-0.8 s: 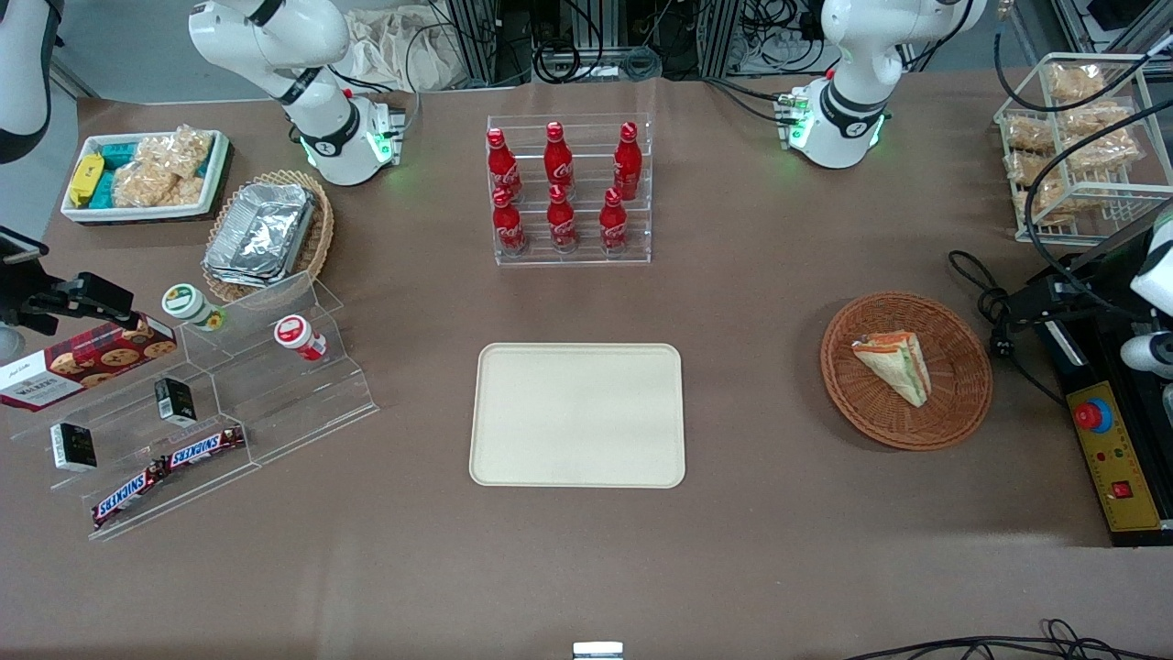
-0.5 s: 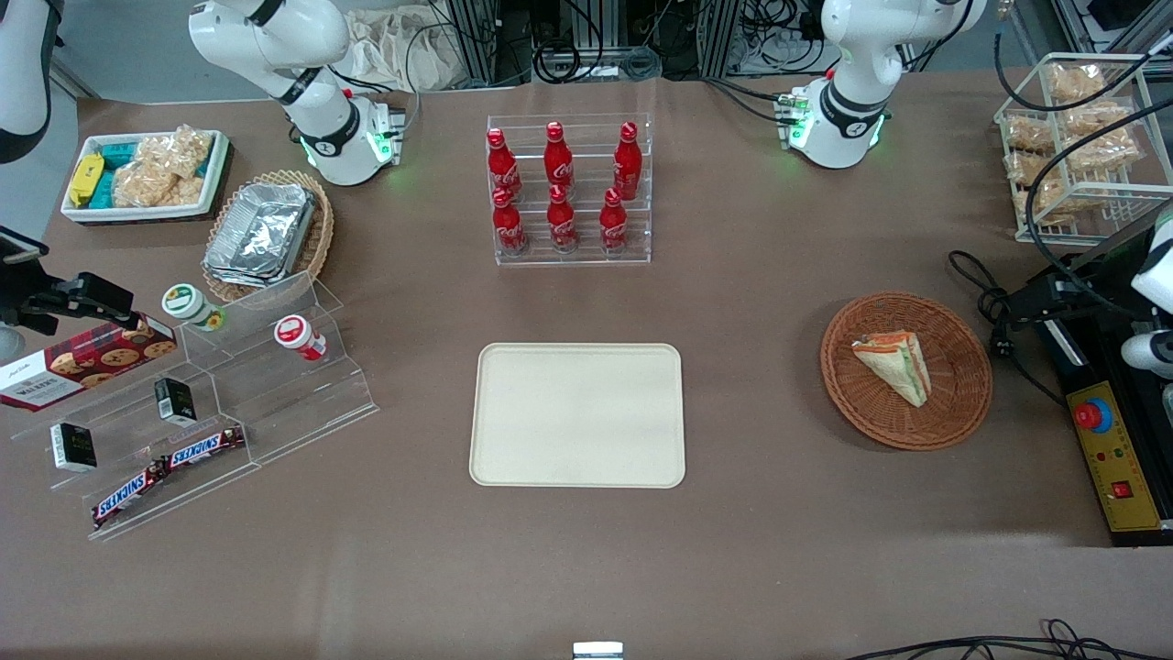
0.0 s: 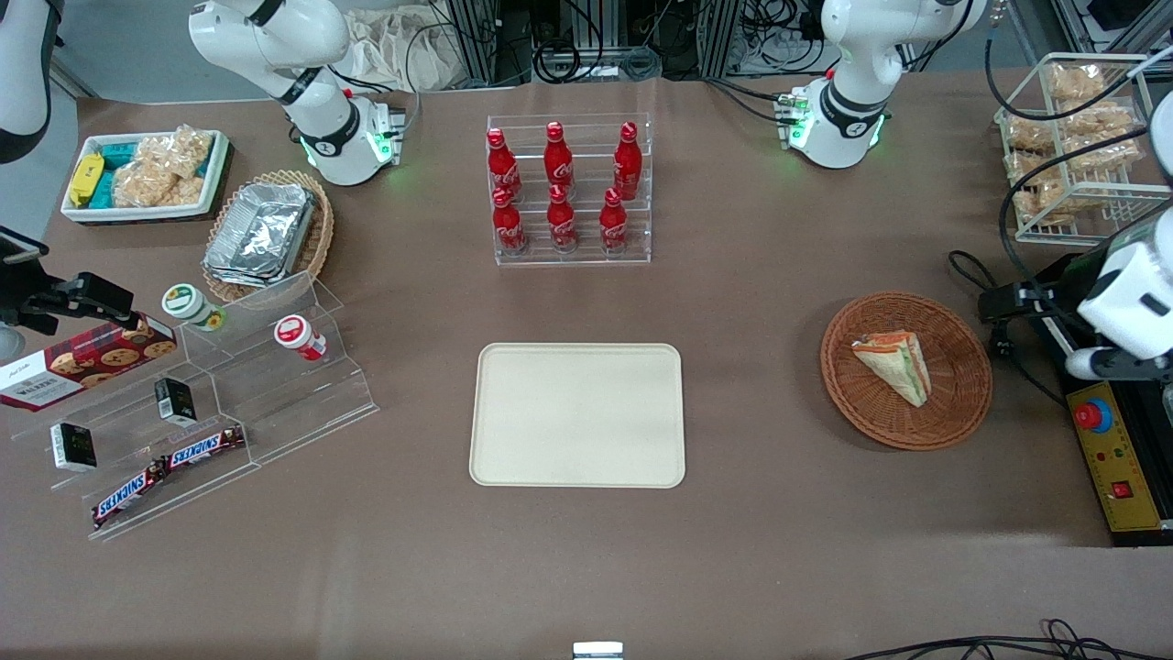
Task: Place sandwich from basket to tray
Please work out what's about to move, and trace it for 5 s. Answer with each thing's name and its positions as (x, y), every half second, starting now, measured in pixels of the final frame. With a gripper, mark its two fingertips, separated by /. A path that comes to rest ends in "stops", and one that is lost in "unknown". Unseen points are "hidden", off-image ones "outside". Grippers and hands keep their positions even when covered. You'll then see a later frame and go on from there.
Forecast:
wrapped triangular sandwich: (894, 363) (894, 363) (894, 363) (894, 363) (896, 362) (905, 356) (951, 329) (853, 358) (755, 388) (661, 416) (649, 414)
gripper: (983, 325)/(1055, 324) (942, 346)/(1000, 335) (913, 364)/(957, 339) (898, 375)/(934, 347) (894, 373)/(916, 355) (909, 360)/(919, 353) (960, 323)/(969, 318) (786, 334)/(796, 333) (674, 379)/(682, 380) (653, 407)/(661, 407) (633, 409)/(666, 412)

